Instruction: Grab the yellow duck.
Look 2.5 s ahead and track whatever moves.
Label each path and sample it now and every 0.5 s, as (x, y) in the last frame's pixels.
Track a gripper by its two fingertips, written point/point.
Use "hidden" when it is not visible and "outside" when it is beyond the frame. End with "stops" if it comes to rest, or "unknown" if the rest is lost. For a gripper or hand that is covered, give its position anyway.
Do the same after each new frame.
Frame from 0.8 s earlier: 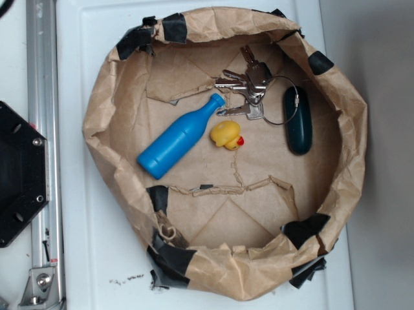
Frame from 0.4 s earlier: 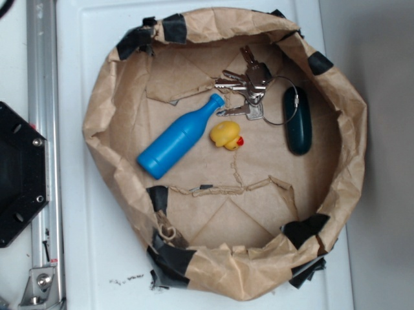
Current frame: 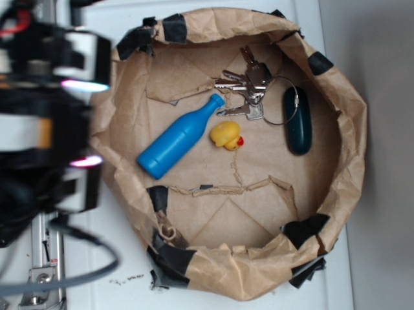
robot's right gripper: (106, 67)/(96, 158) (204, 73)/(190, 139) (232, 88)/(215, 141) (243, 96)/(231, 131) (233, 69)/(227, 113) (208, 88)/(220, 136)

